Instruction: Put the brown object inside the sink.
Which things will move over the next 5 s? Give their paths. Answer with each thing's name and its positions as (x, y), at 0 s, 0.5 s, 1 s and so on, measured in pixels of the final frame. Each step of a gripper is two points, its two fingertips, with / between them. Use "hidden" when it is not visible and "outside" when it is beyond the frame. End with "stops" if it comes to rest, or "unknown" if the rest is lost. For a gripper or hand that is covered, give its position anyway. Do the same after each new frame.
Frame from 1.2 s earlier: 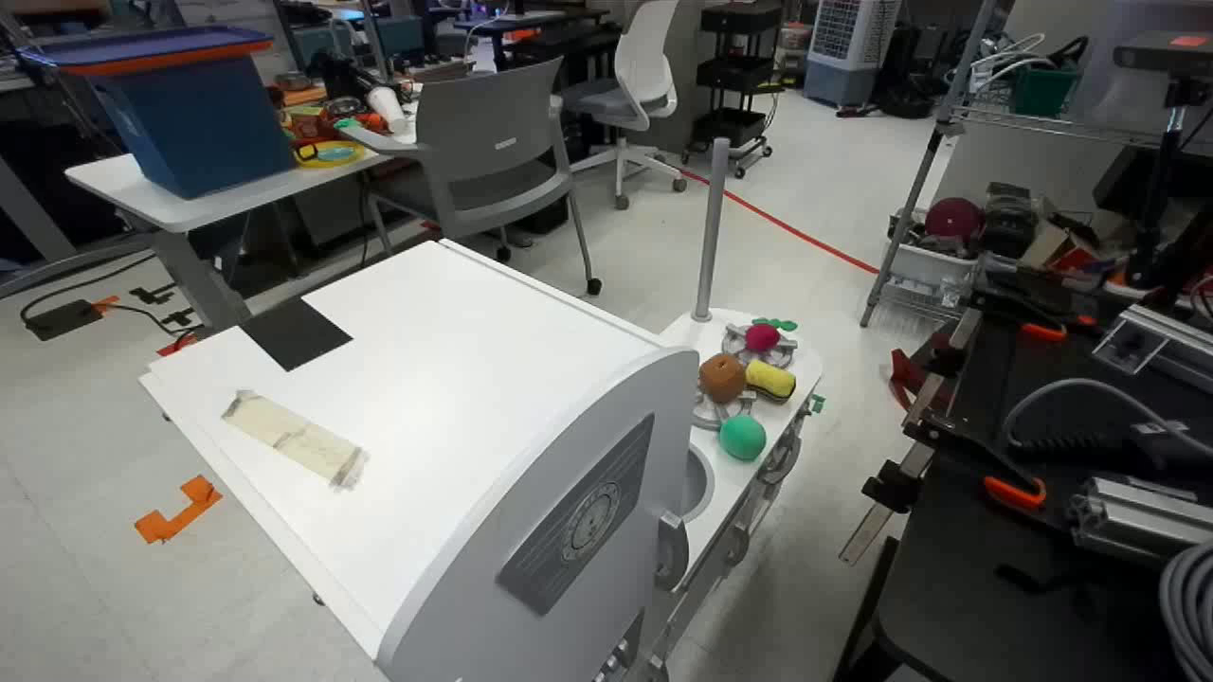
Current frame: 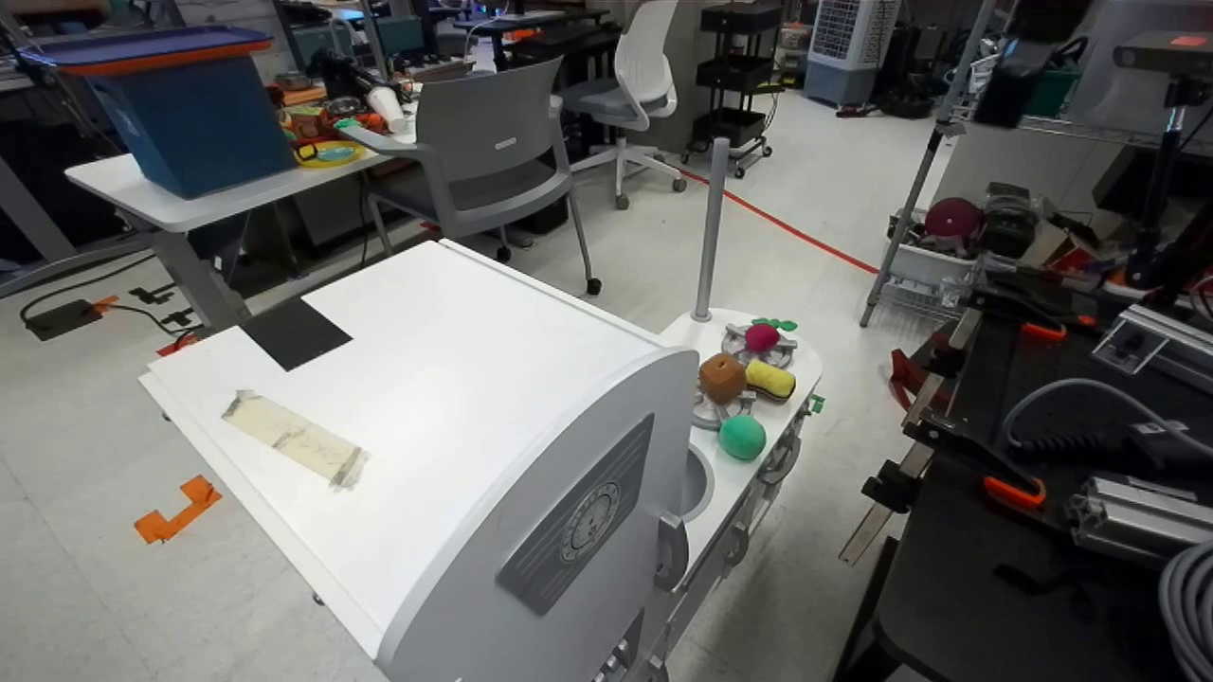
brown round plush toy: (722, 377) (722, 377) (722, 377) (722, 377) (721, 379) (716, 389) (704, 420) (692, 451) (687, 477) (690, 494) hidden
gripper: (997, 105)/(991, 122) (826, 210)/(783, 235) (787, 284)/(744, 309) (773, 342)/(732, 369) (758, 371)/(719, 399) (728, 373)/(696, 396) (717, 379)/(701, 391) (685, 421)/(674, 430) (694, 484)/(683, 494) (698, 485)/(687, 494) (672, 493)/(660, 501)

